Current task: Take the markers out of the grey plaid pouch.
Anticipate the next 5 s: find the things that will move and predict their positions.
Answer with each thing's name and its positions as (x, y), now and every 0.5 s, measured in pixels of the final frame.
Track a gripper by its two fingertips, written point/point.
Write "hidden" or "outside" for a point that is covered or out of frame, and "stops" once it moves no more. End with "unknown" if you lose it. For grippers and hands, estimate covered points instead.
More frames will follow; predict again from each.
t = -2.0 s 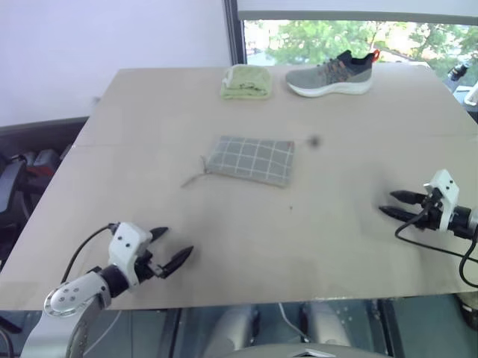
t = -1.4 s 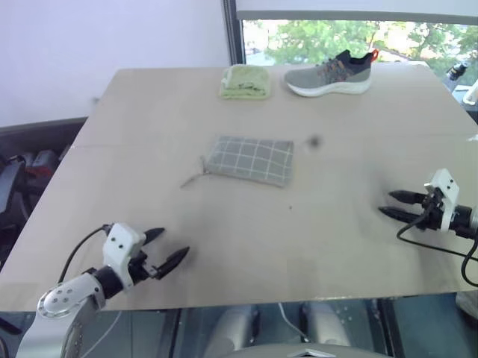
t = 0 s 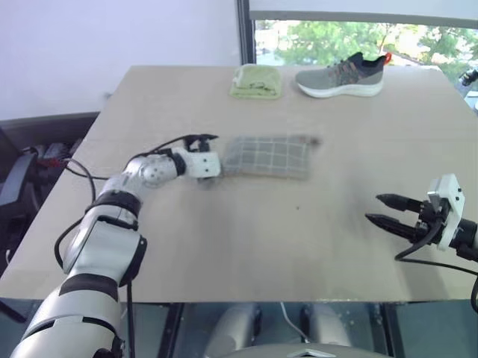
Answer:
grey plaid pouch: (266, 157) (268, 154) (265, 155) (270, 158) (287, 164) (304, 170) (311, 160) stops
left gripper: (219, 136)/(218, 173) (244, 158)/(242, 190) (240, 160)/(236, 189) (241, 162)/(238, 186) (255, 167)/(252, 183) (268, 173)/(266, 181) (276, 174)/(275, 178) (276, 165)/(276, 169) (279, 170)/(278, 175) (279, 171)/(277, 175) (280, 163)/(285, 183)
right gripper: (376, 196)/(364, 215) (373, 192)/(363, 211) (373, 194)/(362, 212) (364, 195)/(352, 212) (339, 195)/(328, 212) (315, 195)/(303, 211) (305, 172)/(294, 195) (308, 160)/(300, 184) (309, 169)/(309, 181) stops

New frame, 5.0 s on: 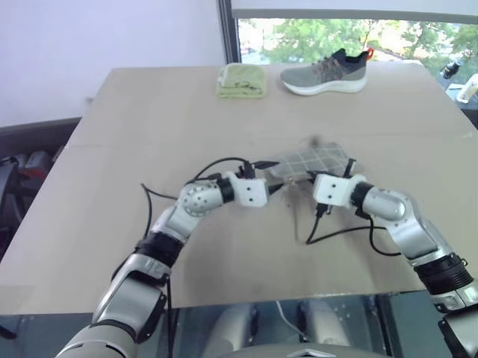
grey plaid pouch: (308, 163) (308, 162) (308, 162) (309, 161) (311, 161) (317, 162) (323, 162) (322, 166) (316, 172) (306, 177) (314, 175)
left gripper: (280, 163)/(285, 183) (284, 168)/(285, 182) (286, 172)/(285, 181) (287, 174)/(285, 180) (287, 173)/(285, 179) (292, 172)/(290, 178) (299, 172)/(297, 178) (297, 172)/(295, 178) (287, 171)/(285, 177) (286, 170)/(285, 176) (291, 171)/(289, 177)
right gripper: (306, 171)/(308, 179) (305, 178)/(303, 188) (305, 185)/(298, 199) (313, 184)/(303, 199) (340, 170)/(336, 177) (371, 159)/(370, 161) (381, 156)/(379, 159) (368, 165)/(366, 168) (333, 186)/(331, 189) (300, 192)/(297, 196) (325, 186)/(323, 190)

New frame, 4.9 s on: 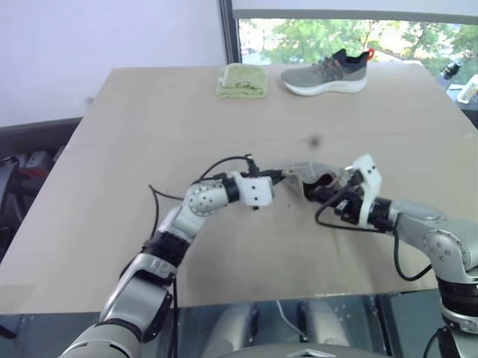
grey plaid pouch: (311, 177) (326, 164) (310, 160) (313, 159) (314, 161) (316, 161) (322, 166) (330, 170) (326, 168) (324, 170) (327, 173)
left gripper: (287, 170)/(285, 176) (307, 177)/(305, 183) (289, 174)/(288, 180) (295, 169)/(294, 175) (297, 168)/(296, 174) (298, 169)/(298, 175) (304, 169)/(304, 175) (311, 174)/(310, 179) (313, 166)/(312, 173) (313, 166)/(313, 173) (309, 171)/(311, 178)
right gripper: (311, 192)/(308, 195) (385, 163)/(382, 166) (373, 169)/(362, 174) (342, 170)/(336, 173) (332, 167)/(328, 170) (327, 166)/(325, 169) (331, 169)/(329, 174) (339, 165)/(335, 182) (331, 161)/(326, 182) (319, 162)/(315, 179) (313, 168)/(311, 175)

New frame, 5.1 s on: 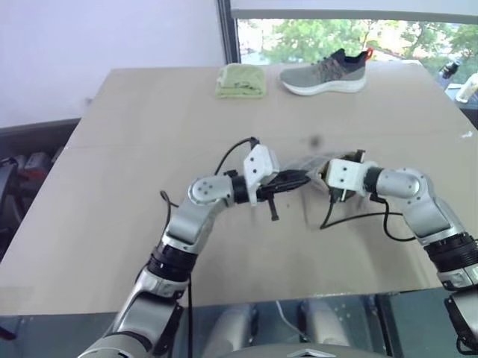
grey plaid pouch: (327, 174) (327, 168) (326, 163) (329, 159) (338, 165) (343, 178) (336, 186) (335, 193) (323, 190) (277, 152) (220, 145)
green highlighter marker: hidden hidden (400, 183) (403, 193) stops
black marker with red ends: hidden hidden (326, 155) (326, 155) hidden hidden hidden (338, 191) (346, 164) (382, 169) (392, 178)
left gripper: (308, 172)/(311, 179) (298, 167)/(301, 173) (289, 163)/(291, 168) (288, 162)/(291, 167) (300, 168)/(304, 173) (310, 178)/(313, 186) (312, 192)/(314, 200) (292, 186)/(296, 192) (277, 179)/(280, 184) (237, 155)/(241, 159) (178, 154)/(193, 166)
right gripper: (311, 169)/(310, 174) (350, 162)/(342, 178) (389, 156)/(374, 181) (380, 152)/(368, 174) (338, 160)/(336, 166) (325, 174)/(323, 181) (314, 187)/(314, 194) (322, 181)/(320, 188) (341, 147)/(336, 158) (393, 136)/(374, 157) (406, 148)/(385, 166)

